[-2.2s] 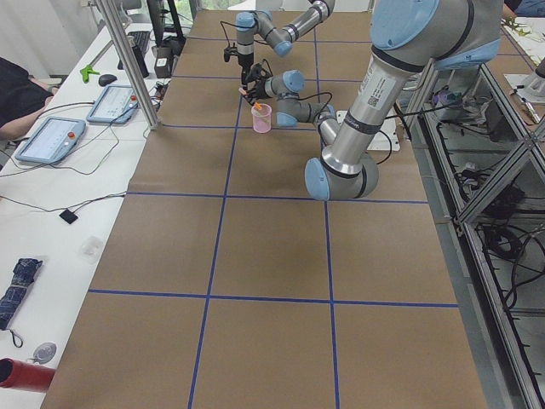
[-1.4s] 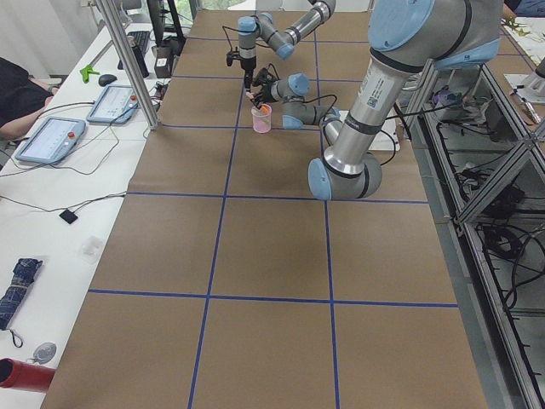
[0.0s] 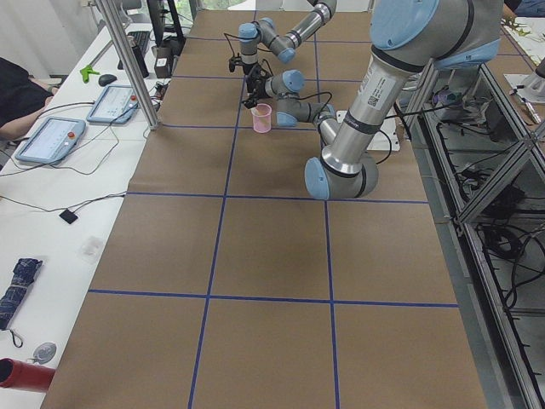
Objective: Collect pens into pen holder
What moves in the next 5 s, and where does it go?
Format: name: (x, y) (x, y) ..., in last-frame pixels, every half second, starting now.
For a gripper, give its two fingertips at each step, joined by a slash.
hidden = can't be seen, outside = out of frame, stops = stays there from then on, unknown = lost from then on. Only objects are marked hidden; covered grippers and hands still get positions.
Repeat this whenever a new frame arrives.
purple pen: hidden hidden hidden hidden hidden hidden hidden (241, 66) (246, 74) (252, 84) (254, 90)
robot's left gripper: (241, 103)/(250, 88) (230, 104)/(239, 89) (226, 105)/(235, 90) (225, 105)/(234, 90) (222, 105)/(232, 90) (215, 115)/(224, 99) (211, 145)/(218, 128) (208, 158)/(214, 139) (205, 162)/(212, 143) (205, 167)/(212, 147) (205, 168)/(211, 149)
robot's right gripper: (252, 98)/(254, 88) (254, 98)/(255, 91) (255, 98)/(256, 92) (256, 98)/(256, 93) (256, 97)/(256, 95) (253, 92)/(253, 91) (241, 73)/(241, 71) (235, 65)/(236, 64) (242, 76)/(242, 74) (246, 85)/(246, 83) (246, 91)/(246, 90)

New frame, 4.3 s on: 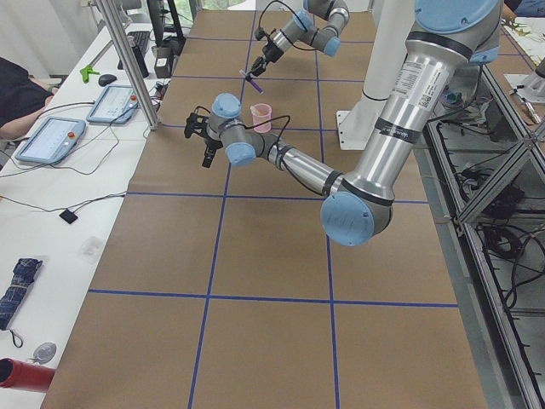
purple pen: (251, 82) (253, 88) (256, 95) (258, 101) (260, 109) (261, 114) stops
robot's left gripper: (205, 166)/(212, 147) (205, 168)/(212, 149) (205, 169)/(211, 150) (205, 171)/(211, 151) (205, 173)/(212, 153) (200, 173)/(207, 154) (187, 183)/(197, 163) (179, 203)/(195, 184) (182, 248)/(204, 228) (197, 287)/(218, 264) (211, 295)/(226, 269)
robot's right gripper: (247, 82)/(246, 81) (245, 89)/(245, 88) (250, 96)/(250, 94) (253, 101)/(253, 100) (255, 104)/(254, 98) (258, 99)/(254, 90) (248, 75)/(244, 67) (245, 45)/(240, 35) (254, 29)/(250, 20) (262, 26)/(260, 18) (266, 17)/(265, 10)

